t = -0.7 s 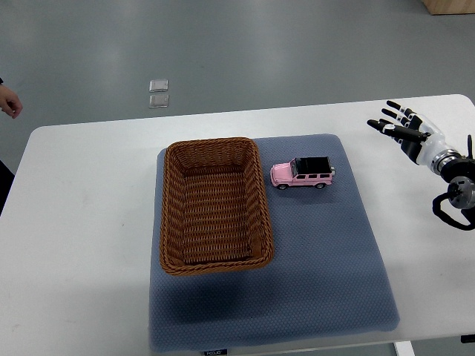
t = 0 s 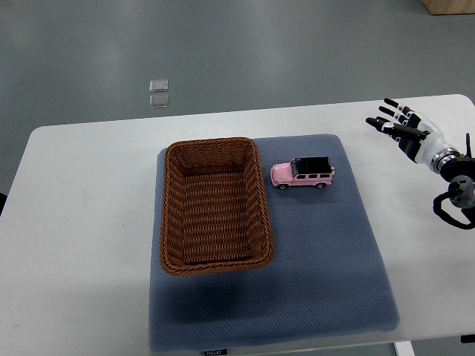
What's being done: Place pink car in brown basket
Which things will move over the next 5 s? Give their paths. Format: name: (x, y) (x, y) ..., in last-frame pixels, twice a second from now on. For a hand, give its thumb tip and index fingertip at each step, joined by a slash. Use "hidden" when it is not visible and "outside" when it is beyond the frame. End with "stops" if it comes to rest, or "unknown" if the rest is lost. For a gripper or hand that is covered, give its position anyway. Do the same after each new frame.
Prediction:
pink toy car: (302, 173) (302, 173) (302, 173) (302, 173) (302, 173) (304, 173) (307, 172) (284, 169) (241, 163) (199, 157) (206, 175)
white and black robot hand: (381, 128)/(367, 120) (374, 121)/(357, 114) (365, 121)/(345, 111) (347, 147)/(321, 127) (328, 172)/(297, 142) (317, 187)/(285, 153) (319, 185)/(292, 156) (296, 180)/(269, 154) (258, 174)/(227, 147) (219, 168)/(185, 141) (224, 184)/(192, 156)

